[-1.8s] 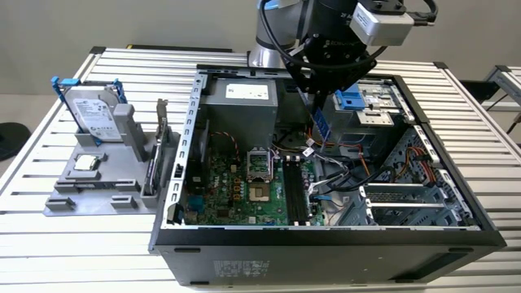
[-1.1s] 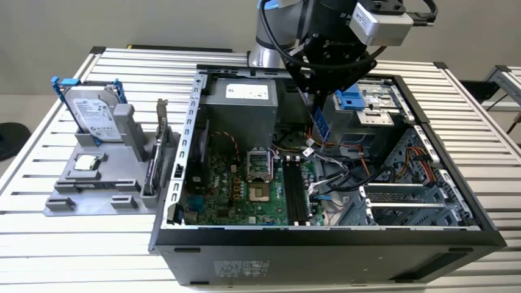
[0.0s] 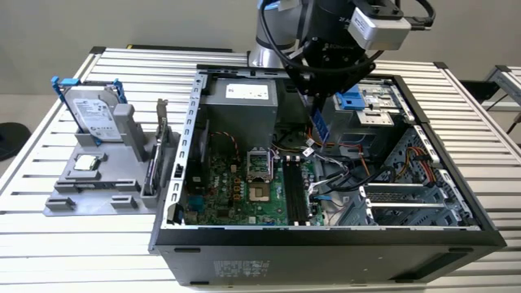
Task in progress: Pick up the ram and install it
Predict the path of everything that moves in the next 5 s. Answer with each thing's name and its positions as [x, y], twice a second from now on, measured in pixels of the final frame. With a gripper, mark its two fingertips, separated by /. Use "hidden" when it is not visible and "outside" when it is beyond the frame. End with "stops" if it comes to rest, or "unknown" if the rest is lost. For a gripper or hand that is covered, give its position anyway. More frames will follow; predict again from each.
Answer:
blue RAM stick: [313, 112] [312, 113] [312, 114] [311, 116] [311, 117] [310, 119] [310, 121] [309, 122] [308, 124] stops
gripper: [312, 112]/[312, 112] [312, 113]/[312, 113] [312, 115]/[312, 115] [311, 116]/[311, 116] [311, 117]/[311, 117] [310, 119]/[310, 119] [309, 121]/[309, 121] [309, 123]/[309, 123] [308, 125]/[308, 125] stops

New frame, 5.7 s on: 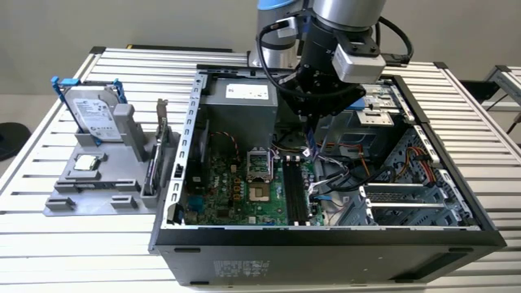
blue RAM stick: [307, 130] [307, 132] [307, 133] [306, 135] [306, 136] [306, 138] [306, 140] [306, 141] [307, 143] stops
gripper: [307, 130]/[307, 130] [307, 132]/[307, 132] [306, 134]/[306, 134] [306, 135]/[306, 135] [306, 137]/[306, 137] [305, 138]/[305, 138] [305, 139]/[305, 139] [305, 141]/[305, 141] [307, 142]/[307, 142] stops

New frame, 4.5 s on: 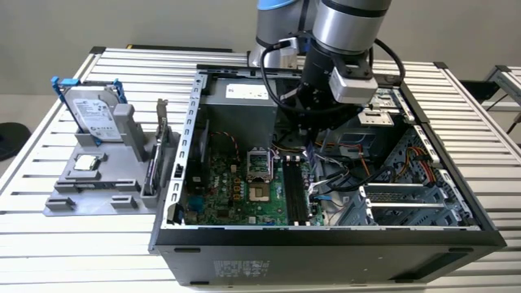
blue RAM stick: [308, 144] [307, 146] [307, 148] [306, 149] [306, 150] [306, 150] [306, 150] [307, 150] [307, 152] [308, 155] [308, 157]

